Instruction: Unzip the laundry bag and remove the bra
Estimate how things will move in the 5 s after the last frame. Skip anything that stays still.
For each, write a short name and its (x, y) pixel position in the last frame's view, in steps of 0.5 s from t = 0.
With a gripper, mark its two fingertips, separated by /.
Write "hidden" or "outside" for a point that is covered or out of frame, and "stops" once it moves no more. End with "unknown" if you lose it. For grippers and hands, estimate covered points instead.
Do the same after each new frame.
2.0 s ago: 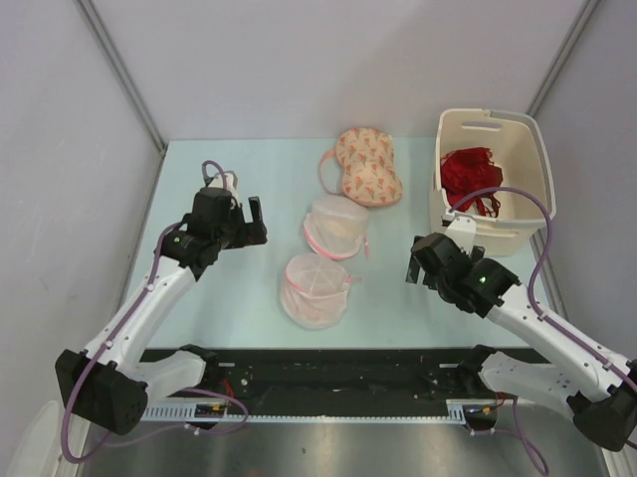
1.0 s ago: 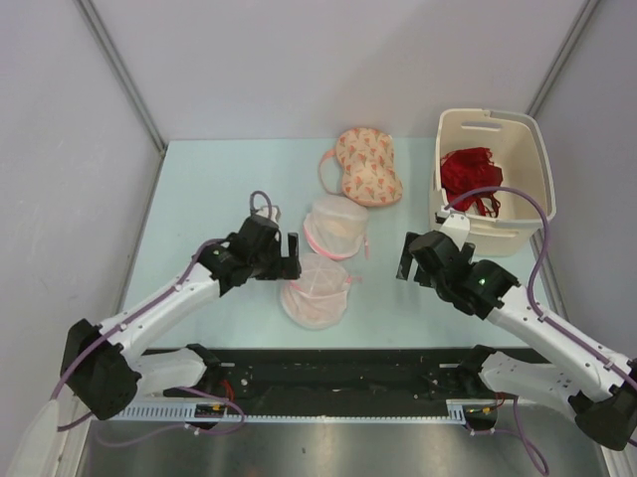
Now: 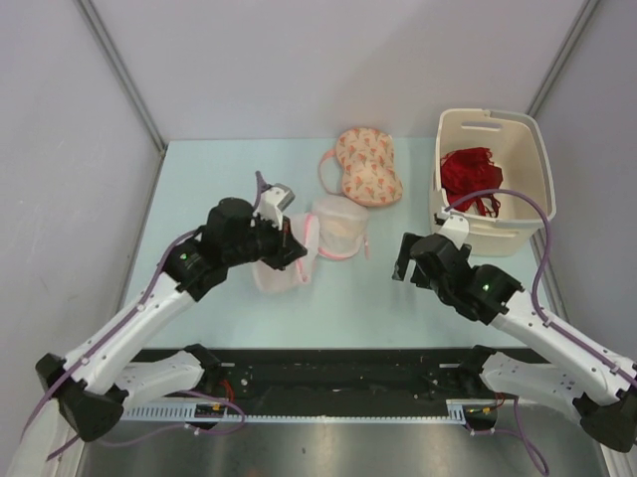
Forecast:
white mesh laundry bag with pink zipper: (286, 254) (380, 317) (378, 321) (381, 321) (384, 316) (368, 292) (356, 277) stops
pale pink bra: (285, 258) (380, 317) (378, 320) (381, 320) (384, 316) (367, 294) (355, 278) stops
robot's left gripper: (306, 250)/(306, 250) (302, 234)/(326, 242) (315, 302)/(336, 310) (331, 330)/(352, 341) (365, 317)/(365, 317) (341, 280)/(341, 280) (336, 285)/(336, 285) (338, 288)/(338, 288) (333, 281)/(338, 282) (314, 279)/(336, 280) (329, 298)/(346, 290)
robot's right gripper: (398, 263)/(434, 270) (416, 268)/(451, 278) (398, 295)/(432, 301) (395, 299)/(424, 306) (393, 309)/(423, 315) (382, 301)/(411, 308) (388, 287)/(406, 301) (376, 281)/(389, 290) (381, 277)/(382, 278) (382, 280)/(382, 280) (385, 283)/(385, 283)

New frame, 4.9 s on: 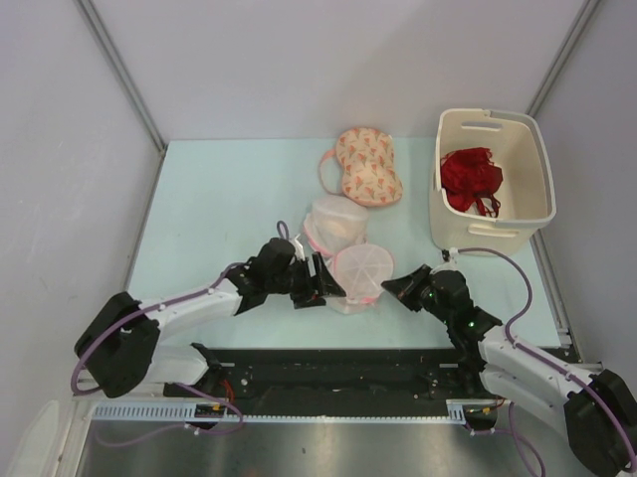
white mesh laundry bag with pink zipper: (358, 278) (359, 278) (359, 276) (358, 275) (356, 275) (356, 275) (357, 265) (358, 266) (358, 269) (361, 269) (366, 269)
pale pink bra: (356, 280) (357, 280) (357, 277) (356, 276) (355, 276) (355, 276) (356, 268) (357, 267) (357, 271) (360, 271) (363, 271)
robot's left gripper: (326, 301)/(344, 293) (336, 288)/(349, 281) (340, 282)/(340, 282) (338, 275)/(338, 275) (338, 275)/(338, 275) (337, 275)/(337, 275) (337, 263)/(337, 263) (338, 250)/(338, 250) (322, 247)/(349, 247) (347, 298)/(373, 293) (361, 290)/(363, 290)
robot's right gripper: (384, 283)/(384, 283) (386, 284)/(386, 284) (399, 270)/(410, 280) (361, 303)/(373, 306) (353, 304)/(362, 306) (356, 304)/(356, 304) (379, 287)/(379, 287) (388, 290)/(388, 290) (374, 301)/(374, 301) stops

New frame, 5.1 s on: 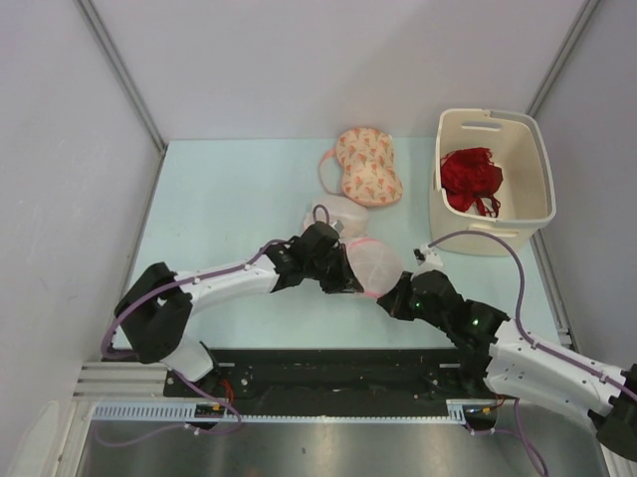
white mesh laundry bag with pink zipper: (367, 268) (363, 270) (352, 276) (351, 276) (353, 276) (351, 272) (353, 262) (355, 258) (361, 266) stops
pale pink bra: (364, 270) (360, 272) (350, 278) (350, 278) (352, 278) (350, 275) (351, 267) (353, 262) (358, 269) stops
robot's left gripper: (361, 288)/(361, 288) (349, 274)/(349, 274) (330, 263)/(357, 262) (309, 289)/(337, 284) (334, 298)/(356, 284) (350, 283)/(350, 283) (351, 278)/(351, 278) (346, 267)/(354, 266) (330, 286)/(354, 281) (346, 291)/(371, 280) (367, 280)/(367, 280)
robot's right gripper: (380, 300)/(380, 300) (407, 286)/(407, 286) (385, 299)/(385, 299) (375, 301)/(375, 301) (375, 301)/(375, 301) (384, 296)/(384, 296) (396, 270)/(396, 270) (396, 262)/(396, 262) (394, 293)/(394, 293) (391, 292)/(391, 292) (391, 297)/(391, 297)

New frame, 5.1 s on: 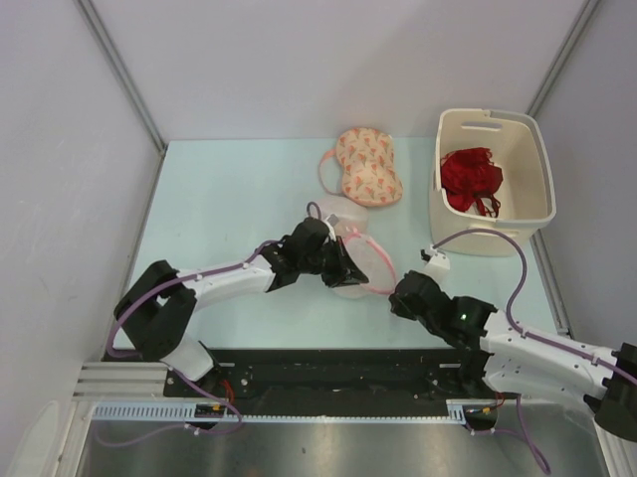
white mesh laundry bag with pink zipper: (361, 265) (364, 263) (361, 268) (359, 270) (359, 274) (359, 274) (359, 270) (357, 269) (358, 279) stops
robot's left gripper: (367, 280)/(367, 280) (363, 277)/(363, 277) (345, 277)/(364, 272) (299, 239)/(322, 230) (294, 249)/(317, 240) (294, 251)/(317, 242) (296, 260)/(318, 251) (318, 281)/(341, 279) (341, 265)/(362, 265) (290, 240)/(313, 233) (281, 254)/(303, 245)
robot's right gripper: (393, 296)/(393, 296) (407, 279)/(407, 279) (399, 276)/(418, 276) (354, 296)/(371, 287) (347, 299)/(366, 287) (347, 309)/(361, 299) (358, 293)/(358, 293) (376, 258)/(376, 258) (374, 258)/(375, 257) (333, 321)/(352, 305) (335, 299)/(335, 299)

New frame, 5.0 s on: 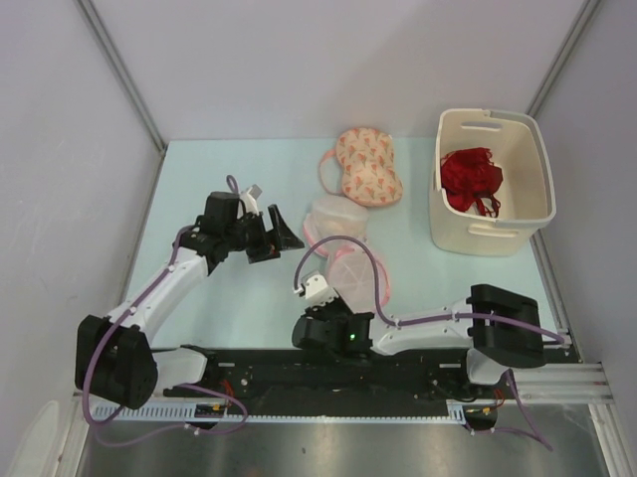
white mesh laundry bag with pink zipper: (358, 276) (359, 276) (359, 274) (358, 270) (361, 268) (364, 264) (364, 257) (348, 256) (334, 265) stops
pale pink bra: (356, 272) (356, 272) (356, 272) (356, 270) (359, 268) (361, 266) (355, 264) (331, 262) (324, 264) stops
robot's left gripper: (281, 254)/(302, 245) (281, 263)/(302, 254) (278, 264)/(299, 253) (286, 275)/(308, 267) (331, 287)/(352, 285) (353, 276)/(360, 275) (340, 267)/(340, 267) (314, 259)/(314, 259) (313, 267)/(313, 267) (313, 269)/(313, 269) (307, 275)/(307, 275)
robot's right gripper: (335, 299)/(335, 299) (320, 303)/(343, 290) (340, 291)/(340, 291) (346, 272)/(346, 272) (358, 261)/(358, 261) (367, 261)/(367, 261) (405, 236)/(405, 236) (405, 230)/(405, 230) (371, 234)/(380, 234) (316, 268)/(324, 268) (301, 278)/(315, 281)

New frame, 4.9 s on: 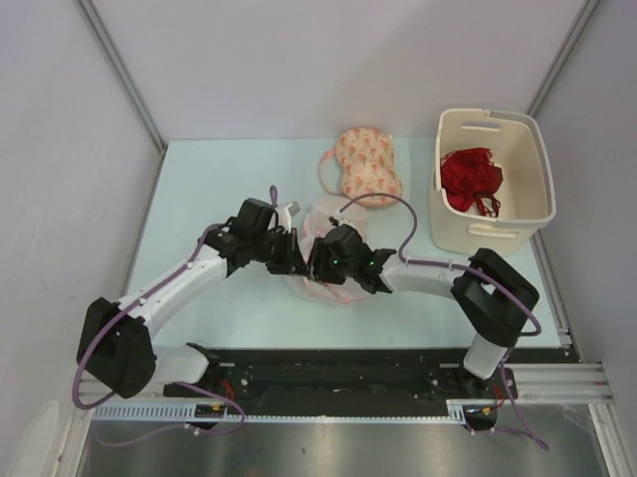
white mesh laundry bag with pink zipper: (331, 267) (331, 270) (330, 275) (334, 274) (327, 269) (325, 265) (323, 263) (322, 262) (322, 262) (280, 248) (249, 249)
pale pink bra: (322, 268) (322, 271) (320, 276) (328, 277) (351, 287) (373, 250) (440, 183) (481, 170) (506, 182) (505, 189) (502, 188)
robot's left gripper: (310, 273)/(310, 273) (306, 276)/(306, 276) (296, 282)/(296, 282) (296, 284)/(296, 284) (295, 285)/(295, 285) (295, 286)/(295, 286) (297, 267)/(297, 267) (294, 267)/(294, 267) (294, 267)/(294, 267) (273, 232)/(273, 232) (224, 234)/(251, 221)
robot's right gripper: (302, 274)/(315, 276) (311, 280)/(311, 280) (322, 254)/(322, 254) (343, 237)/(343, 237) (380, 210)/(380, 210) (384, 192)/(384, 192) (495, 106)/(495, 106) (572, 106)/(572, 106) (548, 109)/(550, 112) (500, 133)/(526, 158) (486, 182)/(518, 204)

